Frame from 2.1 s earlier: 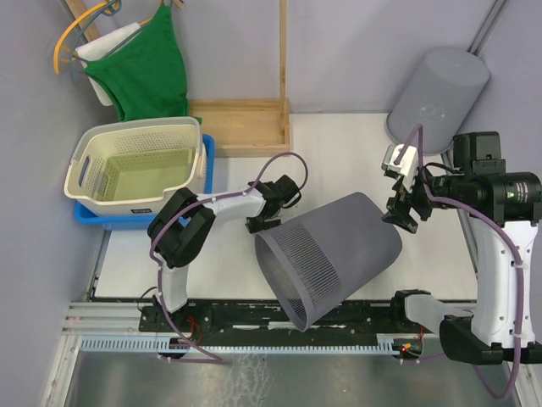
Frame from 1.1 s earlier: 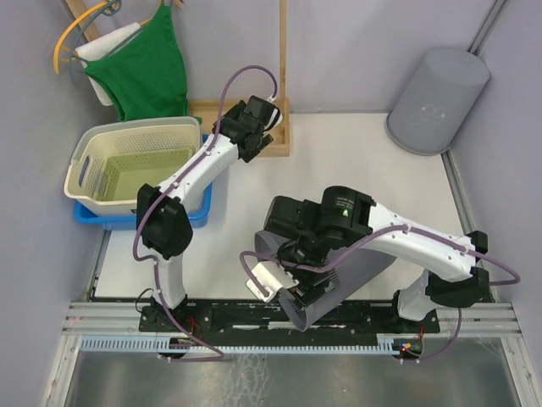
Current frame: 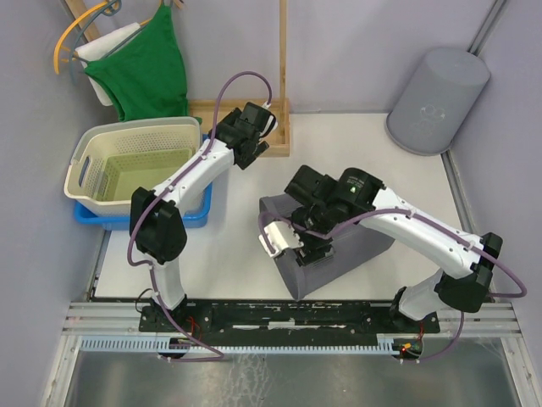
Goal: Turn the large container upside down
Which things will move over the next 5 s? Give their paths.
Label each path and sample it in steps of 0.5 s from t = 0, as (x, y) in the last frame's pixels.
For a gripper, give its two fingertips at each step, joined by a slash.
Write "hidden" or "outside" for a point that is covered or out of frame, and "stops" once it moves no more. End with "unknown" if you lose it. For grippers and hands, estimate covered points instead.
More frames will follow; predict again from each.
large dark gray slotted bin: (324, 240) (335, 225) (339, 219) (339, 219) (339, 219) (335, 216) (329, 213) (325, 211) (324, 209) stops
robot's left gripper: (217, 136)/(236, 157) (217, 117)/(239, 138) (220, 113)/(247, 132) (221, 145)/(244, 171) (243, 172)/(260, 200) (267, 169)/(282, 199) (284, 182)/(296, 212) (278, 180)/(292, 210) (269, 184)/(284, 215) (247, 209)/(259, 239) (243, 190)/(257, 221)
robot's right gripper: (310, 259)/(296, 236) (320, 228)/(310, 201) (375, 169)/(390, 147) (411, 193)/(423, 183) (407, 198)/(415, 187) (395, 198)/(400, 188) (393, 191)/(397, 183) (390, 184)/(393, 175) (369, 179)/(371, 167) (360, 166)/(361, 153) (385, 155)/(392, 145)

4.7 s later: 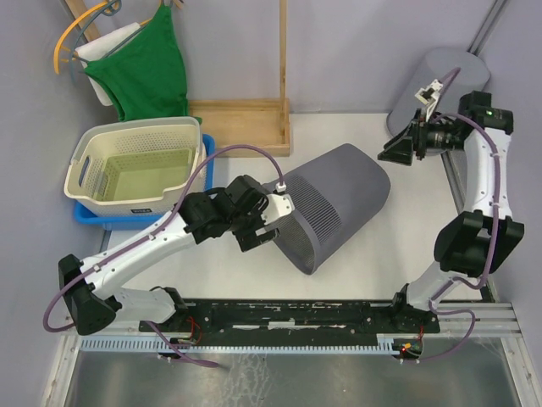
large dark gray slotted bin: (324, 206) (324, 206) (324, 206) (315, 209) (307, 213) (303, 217) (298, 220) (293, 222) (290, 224) stops
robot's left gripper: (246, 208)/(258, 238) (240, 166)/(258, 198) (277, 166)/(292, 196) (277, 170)/(291, 200) (264, 178)/(278, 209) (264, 181)/(277, 211) (263, 185)/(275, 215) (260, 185)/(273, 216) (246, 174)/(259, 208) (245, 197)/(254, 230) (247, 198)/(257, 231)
robot's right gripper: (377, 156)/(383, 146) (384, 163)/(390, 156) (382, 164)/(386, 157) (374, 166)/(377, 158) (366, 166)/(368, 159) (354, 176)/(355, 169) (349, 176)/(349, 176) (345, 176)/(345, 176) stops

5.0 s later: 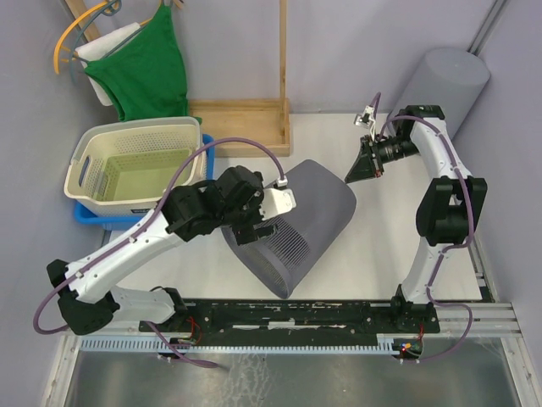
large dark gray slotted bin: (290, 226) (300, 220) (308, 212) (295, 222) (300, 227) (298, 224) (293, 218) (287, 214) (281, 211) (279, 207) (279, 204)
robot's left gripper: (247, 198)/(257, 230) (263, 184)/(271, 215) (276, 160)/(284, 191) (270, 169)/(273, 202) (277, 174)/(279, 207) (279, 158)/(284, 192) (264, 160)/(271, 192) (258, 160)/(267, 192) (256, 144)/(263, 177) (258, 143)/(269, 176) (234, 86)/(264, 118)
robot's right gripper: (345, 180)/(345, 180) (353, 182)/(353, 182) (366, 178)/(366, 178) (367, 178)/(368, 178) (366, 181)/(368, 176) (326, 229)/(324, 214) (310, 203)/(313, 188) (302, 203)/(304, 187) (299, 191)/(301, 173) (294, 183)/(296, 165) (332, 192)/(337, 176)

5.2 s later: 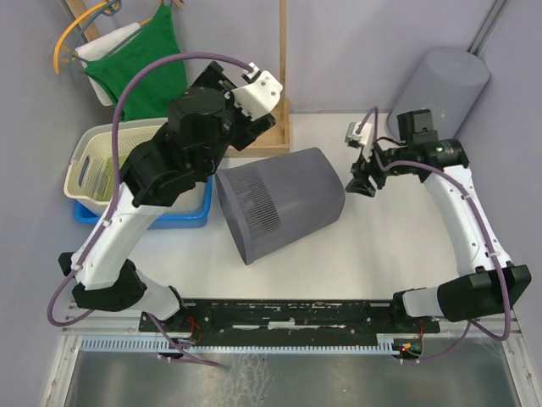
large dark gray slotted bin: (279, 204) (279, 204) (279, 204) (277, 204) (273, 201) (270, 193) (268, 183) (269, 168) (271, 160) (264, 181) (263, 187)
robot's left gripper: (213, 83)/(247, 113) (197, 124)/(225, 156) (211, 144)/(233, 175) (213, 148)/(234, 179) (209, 170)/(227, 198) (193, 173)/(213, 199) (186, 184)/(206, 208) (211, 185)/(228, 210) (217, 172)/(235, 197) (166, 125)/(192, 142) (169, 133)/(193, 152)
robot's right gripper: (346, 189)/(351, 172) (360, 180)/(362, 172) (341, 175)/(341, 169) (334, 177)/(333, 171) (323, 171)/(322, 164) (311, 162)/(310, 155) (285, 162)/(282, 153) (278, 159)/(276, 150) (273, 146)/(273, 136) (265, 156)/(262, 146) (266, 161)/(262, 151)

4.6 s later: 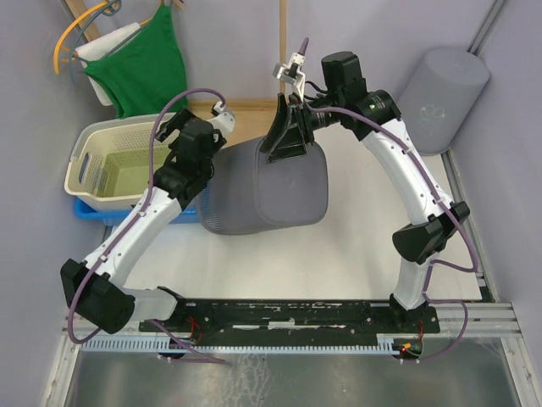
large dark gray slotted bin: (263, 185) (264, 188) (265, 190) (277, 201) (298, 222) (300, 225) (307, 221) (321, 213) (361, 201) (397, 191) (430, 181)
robot's left gripper: (163, 125)/(189, 143) (173, 131)/(197, 150) (205, 113)/(230, 135) (210, 136)/(232, 159) (225, 145)/(245, 167) (165, 127)/(194, 143) (150, 132)/(181, 146) (153, 139)/(184, 152) (159, 140)/(190, 153) (163, 143)/(193, 157) (170, 147)/(199, 161)
robot's right gripper: (265, 159)/(260, 149) (266, 162)/(262, 151) (269, 166)/(266, 156) (275, 165)/(272, 150) (270, 158)/(269, 144) (250, 289)/(232, 259) (256, 275)/(240, 252) (272, 244)/(268, 221) (346, 213)/(352, 192) (352, 167)/(362, 149) (384, 267)/(384, 243)

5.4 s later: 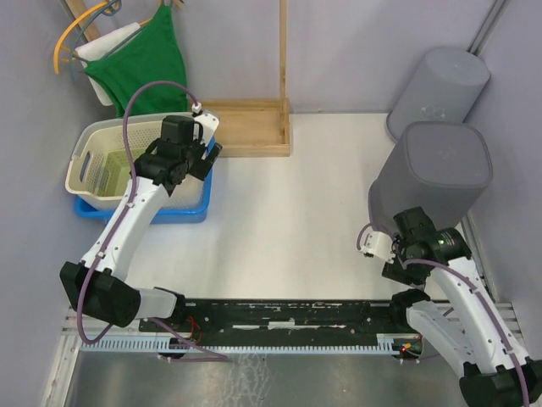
large dark gray slotted bin: (430, 181) (433, 172) (451, 151) (463, 142) (459, 161) stops
cream perforated basket: (136, 164) (136, 164) (136, 164) (136, 164) (136, 164) (136, 164) (141, 164) (176, 168) (239, 177) (261, 181) (261, 183)
blue plastic tub: (144, 178) (144, 178) (144, 178) (144, 178) (144, 178) (144, 178) (148, 179) (182, 183) (242, 190) (263, 193) (264, 193)
robot's left gripper: (173, 149)/(201, 164) (173, 151)/(201, 166) (174, 152)/(202, 166) (176, 153)/(203, 168) (181, 151)/(207, 166) (171, 150)/(197, 165) (196, 173)/(204, 179) (233, 186)/(234, 187) (296, 211)/(297, 212) (310, 203)/(321, 223) (238, 122)/(258, 139)
robot's right gripper: (413, 282)/(419, 260) (411, 252)/(423, 234) (420, 233)/(436, 219) (419, 218)/(438, 207) (397, 227)/(412, 212) (364, 209)/(374, 193) (360, 204)/(372, 188) (361, 205)/(372, 189) (364, 202)/(378, 187) (371, 187)/(387, 170) (366, 120)/(382, 103)

